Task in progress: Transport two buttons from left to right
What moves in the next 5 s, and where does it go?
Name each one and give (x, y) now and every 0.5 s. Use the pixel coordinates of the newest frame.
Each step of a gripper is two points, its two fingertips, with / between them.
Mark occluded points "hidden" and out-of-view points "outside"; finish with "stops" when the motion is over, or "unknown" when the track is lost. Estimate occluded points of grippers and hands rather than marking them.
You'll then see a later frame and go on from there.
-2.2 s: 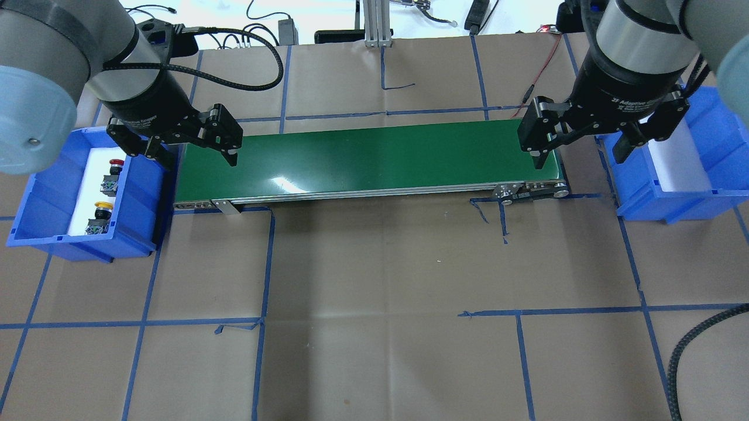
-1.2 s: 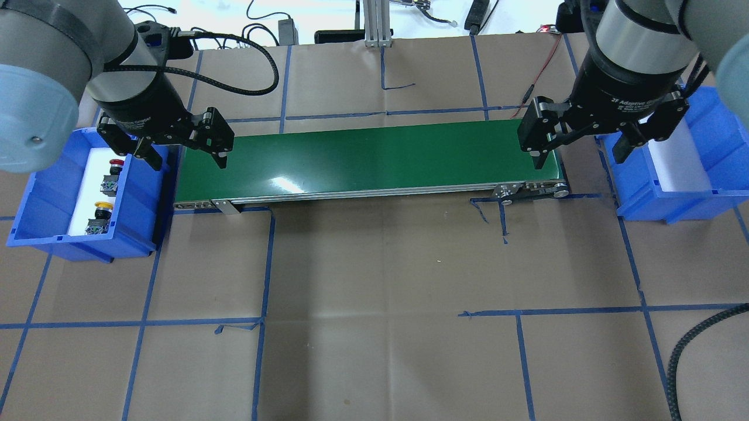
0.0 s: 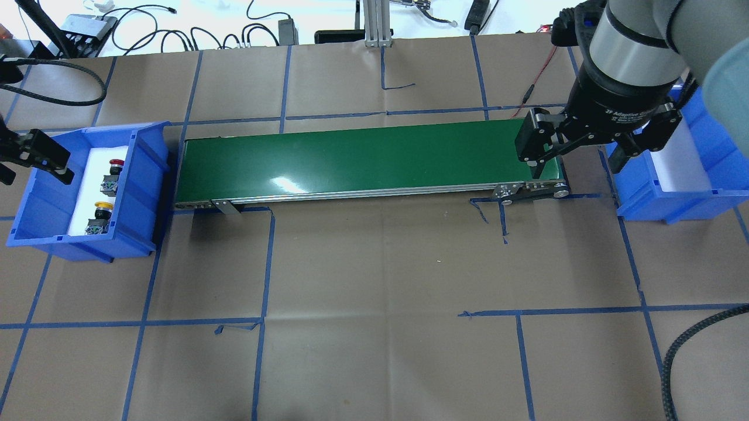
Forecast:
yellow-capped push button: (99, 218) (99, 218) (99, 218) (99, 218) (99, 218) (99, 218) (98, 218) (81, 207) (71, 181) (78, 143) (136, 153)
robot's left gripper: (14, 180)/(69, 179) outside/(40, 190) (15, 194)/(62, 196) (51, 205)/(93, 207) (72, 215)/(112, 217) (76, 218)/(116, 220) (83, 223)/(114, 224) (82, 215)/(100, 216) (37, 183)/(56, 183) (69, 145)/(89, 145) (168, 140)/(189, 140)

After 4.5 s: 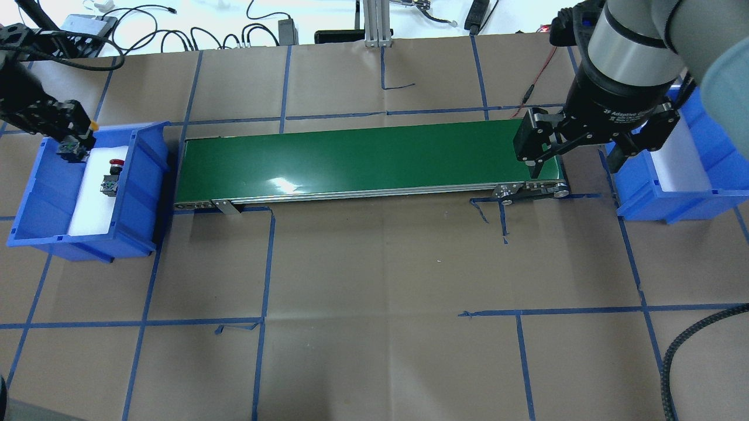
yellow-capped push button: (77, 143) (136, 153) (194, 163) (220, 167) (231, 167) (241, 167) (250, 166) (261, 166) (272, 165) (282, 164) (293, 164)
robot's left gripper: (68, 145)/(88, 145) (168, 140)/(188, 139) (204, 164)/(223, 163) (206, 168)/(231, 167) (186, 144)/(230, 141) (154, 120)/(204, 117) (101, 120)/(151, 120) (53, 135)/(99, 138) (57, 152)/(98, 155) (72, 167)/(110, 171) (82, 184)/(120, 187)

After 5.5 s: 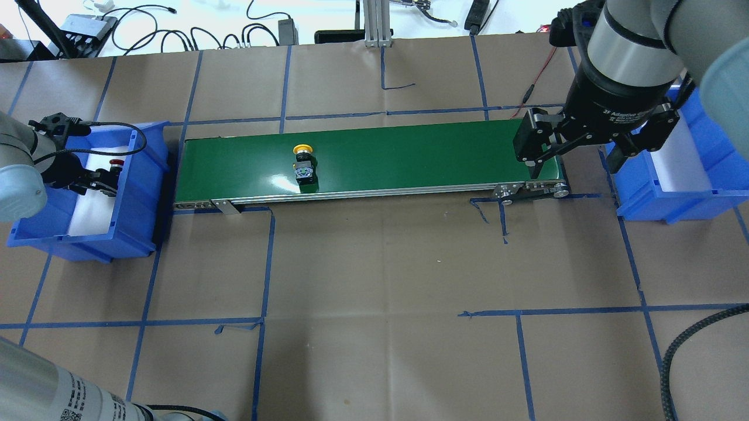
yellow-capped push button: (304, 163) (314, 163) (326, 162) (338, 161) (349, 160) (361, 159) (372, 159) (383, 158) (394, 158) (405, 157) (416, 157)
red-capped push button: (112, 177) (112, 177) (112, 177) (105, 167) (94, 153) (79, 138) (110, 130) (186, 131) (208, 148) (208, 155) (208, 161)
robot's left gripper: (85, 191)/(122, 193) (85, 186)/(120, 188) (97, 184)/(122, 185) (104, 178)/(120, 179) (86, 158)/(101, 159) (49, 139)/(67, 139) (94, 126)/(113, 125) (177, 134)/(196, 131) (200, 151)/(218, 149) (202, 157)/(220, 156) (199, 163)/(216, 162)

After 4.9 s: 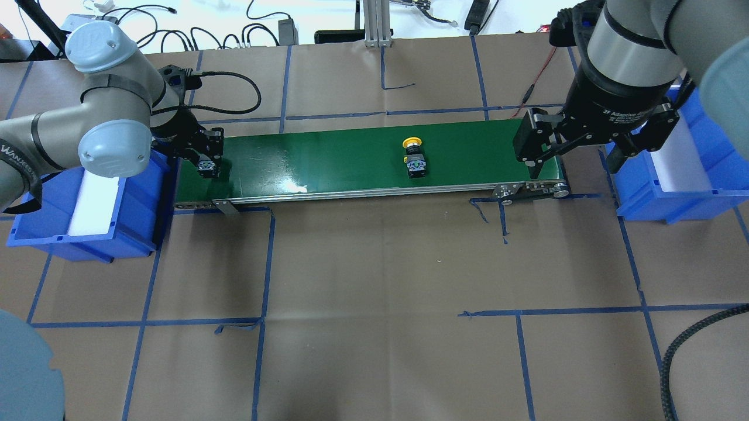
yellow-capped push button: (414, 157) (426, 156) (438, 155) (448, 154) (459, 154) (470, 153) (481, 153) (492, 152) (501, 151) (505, 147) (560, 115)
red-capped push button: (207, 160) (211, 163) (222, 163) (233, 163) (244, 162) (254, 161) (264, 161) (275, 160) (286, 159) (296, 159) (307, 158)
robot's left gripper: (200, 163)/(217, 161) (195, 165)/(217, 163) (178, 157)/(220, 153) (176, 152)/(222, 148) (175, 150)/(230, 148) (169, 152)/(227, 149) (171, 146)/(228, 143) stops
robot's right gripper: (535, 172)/(607, 168) (535, 172)/(607, 168) (536, 172)/(607, 168) (534, 172)/(605, 168) (513, 139)/(573, 135) (493, 106)/(545, 103) (482, 120)/(529, 118) (478, 141)/(523, 139) (485, 153)/(518, 153) (494, 154)/(513, 154) (556, 112)/(578, 112)

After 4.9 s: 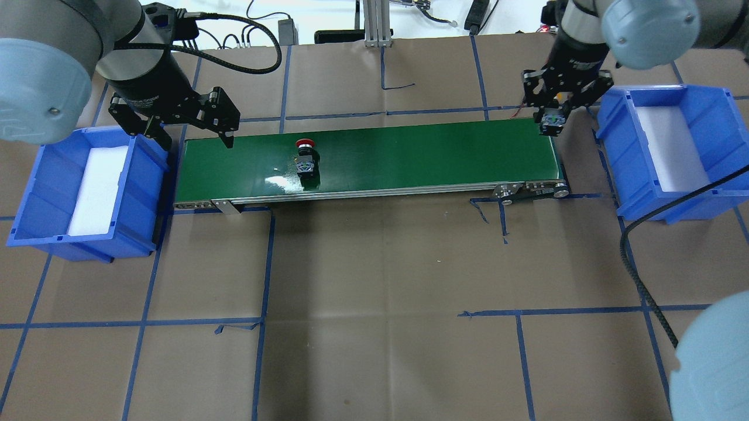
yellow-capped push button: (554, 113) (602, 124) (650, 134) (691, 146) (674, 171) stops
red-capped push button: (305, 158) (316, 157) (326, 157) (336, 157) (348, 155) (358, 154) (369, 154) (380, 153) (391, 152) (402, 152) (413, 151)
robot's right gripper: (540, 120)/(562, 120) (669, 86)/(693, 84) (691, 118)/(712, 116) (680, 153)/(699, 151) (664, 176)/(681, 174) (667, 183)/(685, 181) (661, 180)/(690, 178) (671, 160)/(708, 157) (688, 118)/(738, 114) (670, 78)/(726, 79) (572, 68)/(630, 64)

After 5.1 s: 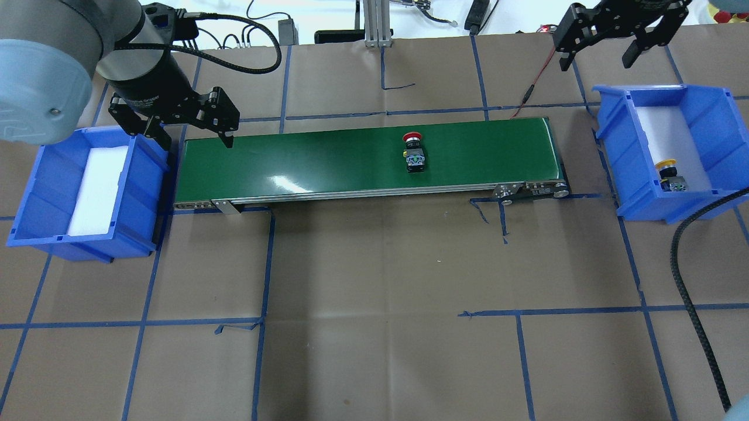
red-capped push button: (414, 151) (426, 150) (438, 150) (448, 150) (460, 149) (471, 147) (483, 147) (494, 146) (502, 148) (518, 140) (541, 123)
robot's right gripper: (565, 67)/(623, 64) (534, 77)/(590, 76) (529, 80)/(584, 78) (523, 86)/(576, 85) (516, 98)/(566, 97) (506, 110)/(554, 109) (485, 120)/(529, 119) (477, 133)/(519, 132) (482, 149)/(512, 148) (500, 147)/(519, 146) (571, 100)/(593, 100)

